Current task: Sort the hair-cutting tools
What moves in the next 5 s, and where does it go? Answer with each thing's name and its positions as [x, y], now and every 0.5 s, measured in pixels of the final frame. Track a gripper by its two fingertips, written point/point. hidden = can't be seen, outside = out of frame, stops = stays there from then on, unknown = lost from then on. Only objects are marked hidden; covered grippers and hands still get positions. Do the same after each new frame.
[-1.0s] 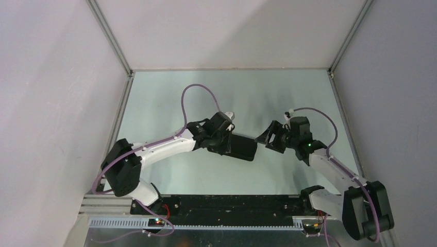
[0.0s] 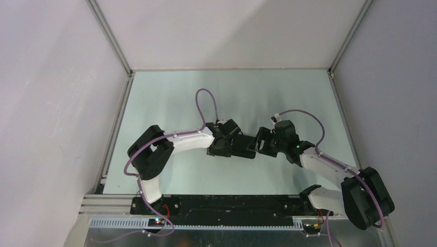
robot's left gripper: [215, 155]/[226, 156] [222, 153]/[222, 153] [213, 156]/[213, 156] [214, 152]/[224, 150] [216, 151]/[220, 149] [220, 147]/[220, 147] [216, 149]/[216, 149] [213, 153]/[213, 153] [222, 155]/[222, 155] [232, 154]/[232, 154] [233, 158]/[233, 158]

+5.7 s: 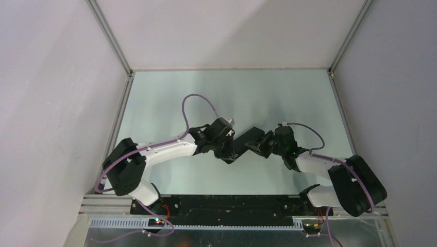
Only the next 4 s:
robot's left gripper: [234, 158]/[234, 158] [229, 159]/[229, 159] [222, 155]/[222, 155] [216, 152]/[216, 152] [185, 148]/[198, 146] [153, 143]/[173, 136] [128, 148]/[147, 139] [103, 151]/[121, 138] [117, 149]/[136, 137]
robot's right gripper: [247, 145]/[247, 145] [258, 142]/[259, 143] [258, 143]/[258, 143] [252, 142]/[252, 142] [250, 144]/[250, 144] [246, 144]/[248, 147] [274, 126]/[289, 132] [314, 124]/[336, 129] [311, 127]/[333, 133]

